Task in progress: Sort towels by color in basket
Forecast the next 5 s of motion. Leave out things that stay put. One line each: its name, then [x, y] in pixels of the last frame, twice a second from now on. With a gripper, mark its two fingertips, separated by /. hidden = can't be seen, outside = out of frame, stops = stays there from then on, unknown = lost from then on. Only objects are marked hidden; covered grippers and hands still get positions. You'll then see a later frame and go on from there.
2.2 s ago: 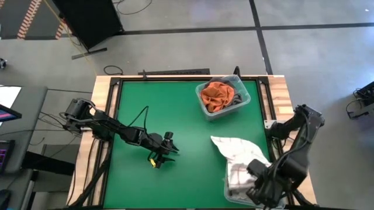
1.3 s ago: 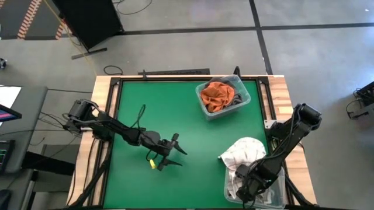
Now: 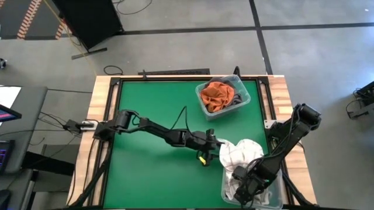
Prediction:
robot's left gripper: [224, 148]/[223, 157] [216, 149]/[215, 159] [214, 144]/[213, 154] [208, 147]/[208, 156] [219, 144]/[217, 154] [222, 149]/[221, 154] [224, 153]/[224, 153] [224, 154]/[224, 154] [225, 155]/[225, 155] [228, 157]/[228, 157] [229, 160]/[229, 160]
robot's right gripper: [246, 194]/[247, 192] [246, 197]/[247, 195] [248, 198]/[249, 196] [249, 200]/[250, 199] [249, 200]/[250, 199] [249, 200]/[250, 199] [244, 193]/[245, 191] [243, 194]/[248, 184] [250, 191]/[255, 180] [244, 165]/[251, 154] [235, 156]/[241, 145]

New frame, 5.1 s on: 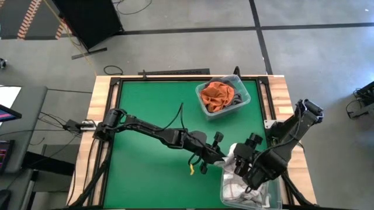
white checked towel: [243, 174] [243, 174] [245, 175] [247, 176] stops
robot's left gripper: [229, 160]/[229, 160] [230, 160]/[230, 160] [230, 155]/[228, 160] [227, 152]/[223, 162] [222, 152]/[217, 161] [224, 160]/[218, 169] [224, 179]/[217, 187] [223, 184]/[216, 191] [224, 177]/[219, 183] [223, 176]/[218, 182] [220, 176]/[215, 182]
robot's right gripper: [234, 156]/[239, 145] [235, 150]/[235, 150] [240, 159]/[240, 159] [259, 186]/[259, 186] [254, 193]/[254, 193] [248, 192]/[249, 191] [247, 190]/[247, 190] [247, 191]/[248, 190] [249, 198]/[252, 193] [249, 184]/[252, 178] [239, 184]/[244, 179]

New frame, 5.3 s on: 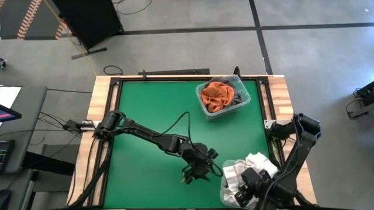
robot's left gripper: [215, 175]/[210, 181] [212, 173]/[206, 179] [208, 167]/[203, 173] [205, 159]/[200, 164] [204, 148]/[199, 154] [195, 125]/[192, 132] [176, 124]/[173, 131] [174, 125]/[171, 132] [175, 125]/[172, 132] [173, 128]/[170, 134] [173, 132]/[169, 139]
robot's right gripper: [240, 189]/[246, 185] [237, 190]/[243, 186] [234, 187]/[240, 184] [233, 182]/[238, 179] [241, 174]/[244, 167] [250, 154]/[251, 145] [260, 141]/[259, 132] [256, 134]/[255, 126] [254, 127]/[254, 120] [251, 129]/[251, 124] [241, 155]/[239, 150]

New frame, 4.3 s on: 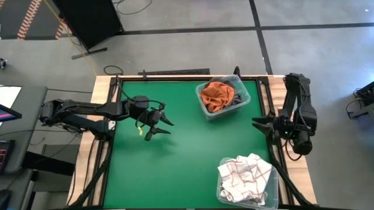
robot's left gripper: [174, 126]/[171, 133] [173, 131]/[169, 138] [173, 133]/[170, 140] [173, 133]/[170, 140] [174, 130]/[171, 137] [166, 121]/[164, 128] [153, 121]/[152, 128] [150, 122]/[149, 129] stops
robot's right gripper: [253, 125]/[253, 120] [247, 146]/[246, 142] [236, 173]/[231, 166] [238, 157]/[234, 147] [241, 140]/[238, 131] [244, 135]/[241, 127] [242, 131]/[240, 124] [241, 131]/[240, 124] [239, 135]/[237, 127] stops

